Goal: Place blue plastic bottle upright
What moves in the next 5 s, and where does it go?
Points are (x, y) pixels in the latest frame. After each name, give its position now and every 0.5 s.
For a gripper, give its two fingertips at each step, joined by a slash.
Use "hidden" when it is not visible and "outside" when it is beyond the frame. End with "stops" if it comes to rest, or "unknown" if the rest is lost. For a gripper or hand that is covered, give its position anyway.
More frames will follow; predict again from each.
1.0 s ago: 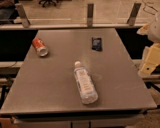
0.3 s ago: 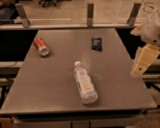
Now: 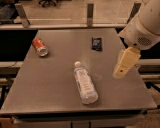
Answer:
clear plastic bottle with blue and white label: (85, 83) (85, 83) (85, 83) (85, 83) (84, 84) (84, 83) (84, 77) (84, 71) (84, 64) (83, 58) (82, 52)
robot gripper with yellow fingers: (116, 76)/(120, 35) (92, 77)/(102, 40) (77, 79)/(92, 47) (67, 82)/(88, 55) (67, 83)/(86, 66) (71, 80)/(85, 73) (71, 74)/(83, 67) (71, 68)/(82, 62) (70, 60)/(80, 53) (71, 54)/(79, 47) (72, 49)/(80, 41)

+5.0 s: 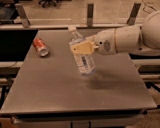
clear plastic bottle with blue and white label: (82, 52) (79, 50) (78, 49) (76, 47) (74, 45) (74, 46) (75, 51) (75, 55) (77, 56) stops
robot gripper with yellow fingers: (72, 49)/(80, 41) (69, 49)/(77, 38) (68, 49)/(76, 38) (67, 47)/(74, 36) (66, 46)/(73, 34) (66, 48)/(73, 34) (68, 53)/(75, 39) (70, 57)/(77, 43) (72, 60)/(78, 45) (74, 69)/(80, 45) (86, 77)/(90, 42)

